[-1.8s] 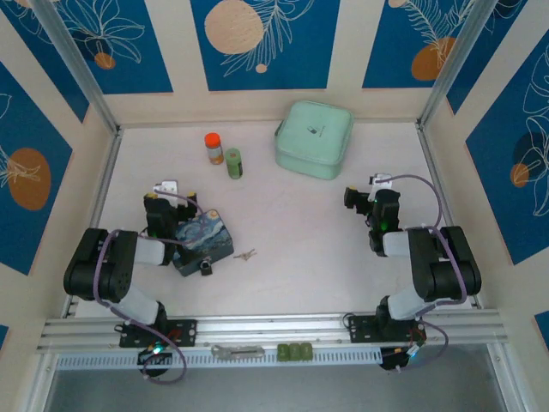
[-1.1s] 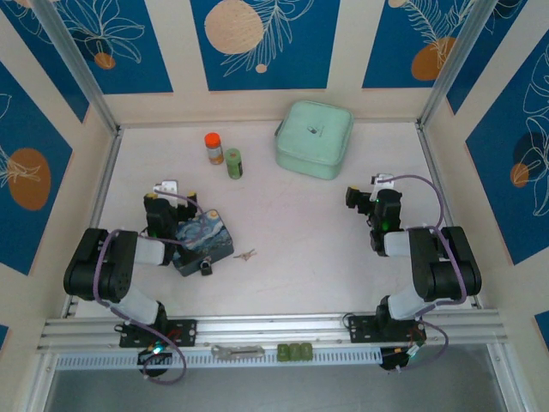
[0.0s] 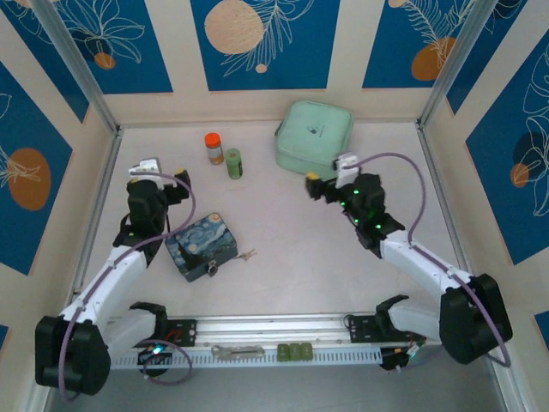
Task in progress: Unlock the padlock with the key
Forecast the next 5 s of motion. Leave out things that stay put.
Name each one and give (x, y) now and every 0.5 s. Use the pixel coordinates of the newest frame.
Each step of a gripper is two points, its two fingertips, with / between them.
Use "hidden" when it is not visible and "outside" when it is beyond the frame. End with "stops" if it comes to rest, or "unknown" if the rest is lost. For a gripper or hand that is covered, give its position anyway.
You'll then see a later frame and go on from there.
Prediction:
small silver keys on ring: (245, 255) (245, 255) hidden hidden hidden hidden hidden hidden hidden (281, 193) (280, 191)
robot's left gripper: (146, 178)/(179, 172) (159, 215)/(187, 202) (143, 244)/(170, 225) (151, 239)/(176, 218) (185, 209)/(209, 192) (199, 196)/(223, 181) (198, 194)/(221, 179) (222, 189)/(243, 175) (248, 178)/(261, 169) (265, 189)/(276, 180) (270, 186)/(278, 176)
robot's right gripper: (312, 174)/(340, 165) (242, 255)/(254, 239) (237, 258)/(246, 249) (250, 252)/(251, 251) (281, 246)/(282, 246) (273, 248)/(285, 240) (280, 249)/(283, 246) (279, 240)/(280, 240) (279, 203)/(279, 203) (280, 197)/(280, 197) (283, 193)/(283, 193)

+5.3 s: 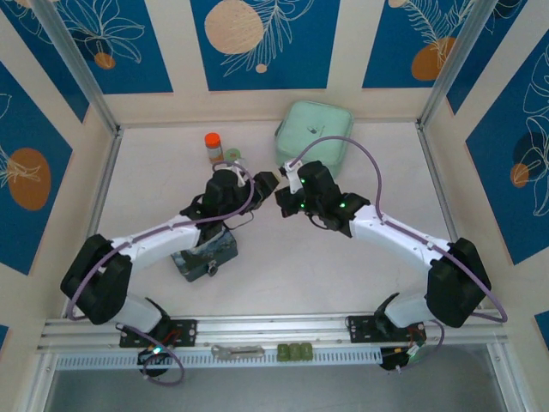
robot's left gripper: (271, 189)/(279, 180) (276, 184)/(277, 183) (278, 182)/(278, 182) (287, 168)/(287, 168) (287, 170)/(287, 170) (288, 175)/(288, 175) (288, 172)/(288, 172) (288, 171)/(288, 171) (288, 169)/(288, 169) (290, 170)/(290, 169) (210, 191)/(230, 177)
robot's right gripper: (279, 193)/(280, 193) (278, 194)/(278, 194) (289, 186)/(303, 182) (288, 184)/(293, 184) (291, 182)/(294, 182) (289, 180)/(291, 179) (287, 179)/(289, 178) (287, 179)/(289, 178) (286, 180)/(288, 180) (287, 179)/(287, 179) (291, 192)/(291, 192)

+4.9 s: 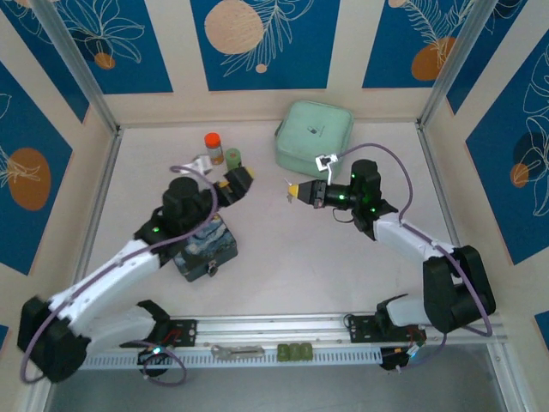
blue Starry Night tin box: (202, 246) (209, 240) (216, 235) (240, 213) (250, 206) (253, 204) (254, 201) (254, 201) (260, 202) (270, 195) (276, 191)
small black padlock: (212, 270) (218, 263) (224, 257) (247, 235) (253, 229) (255, 227) (255, 225) (255, 224) (265, 222) (274, 215) (279, 210)
small silver keys on ring: (290, 191) (287, 196) (284, 201) (285, 204) (286, 211) (282, 212) (281, 211) (282, 210) (288, 224) (292, 228) (293, 227)
robot's left gripper: (231, 183)/(250, 172) (156, 254)/(184, 234) (185, 256)/(205, 235) (220, 221)/(237, 202) (221, 219)/(240, 212) (244, 232)/(258, 231) (253, 227)/(269, 227) (257, 228)/(265, 227) (267, 226)/(268, 225) (278, 215)/(278, 215) (283, 211)/(283, 210)
robot's right gripper: (290, 189)/(290, 189) (285, 199)/(285, 199) (284, 200)/(284, 200) (286, 202)/(286, 202) (288, 209)/(288, 209) (282, 212)/(282, 212) (283, 210)/(283, 210) (284, 209)/(284, 209) (290, 224)/(290, 224) (293, 230)/(293, 230) (293, 228)/(294, 228)

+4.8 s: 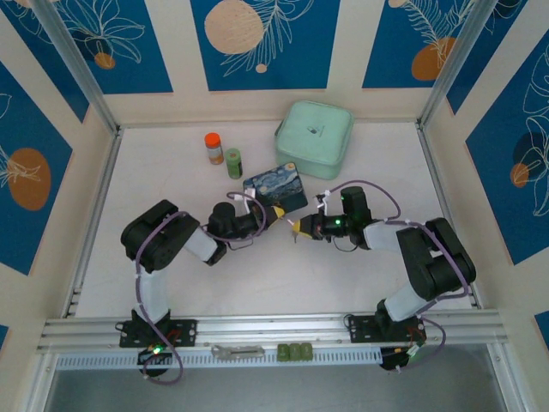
small silver keys on ring: (293, 228) (293, 226) (293, 223) (293, 223) (293, 221) (289, 216) (288, 216) (291, 213) (292, 212) (290, 213) (286, 211)
robot's right gripper: (295, 228)/(295, 228) (293, 225)/(293, 225) (294, 223)/(294, 223) (293, 223)/(293, 223) (292, 220)/(292, 220) (291, 215)/(291, 215) (290, 215)/(290, 215) (291, 213)/(291, 213) (297, 212)/(297, 212) (291, 215)/(292, 215) (288, 211)/(288, 211)

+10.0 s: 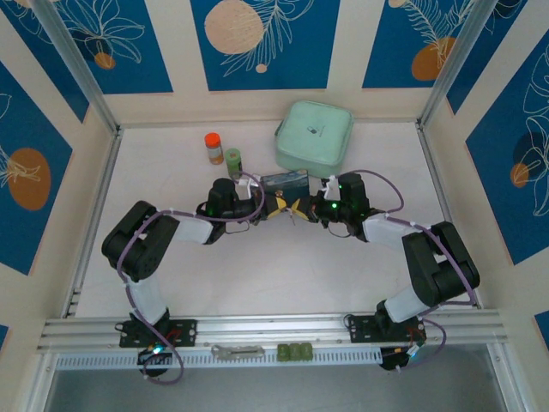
small black padlock: (281, 202) (282, 202) (284, 202) (289, 209) (290, 212) (289, 212) (287, 213) (287, 212) (288, 211) stops
robot's left gripper: (284, 207)/(285, 206) (285, 207)/(286, 206) (286, 207)/(287, 207) (292, 214)/(292, 213) (292, 216)/(292, 215) (292, 216)/(292, 216) (290, 217)/(291, 216) (291, 214)/(291, 214) stops
robot's right gripper: (293, 207)/(294, 207) (291, 205)/(291, 206) (292, 206)/(292, 206) (293, 202)/(300, 204) (294, 219)/(303, 217) (292, 222)/(301, 217) (290, 222)/(298, 216) (293, 222)/(301, 216) (296, 221)/(302, 216) (296, 220)/(297, 219) (290, 221)/(292, 221)

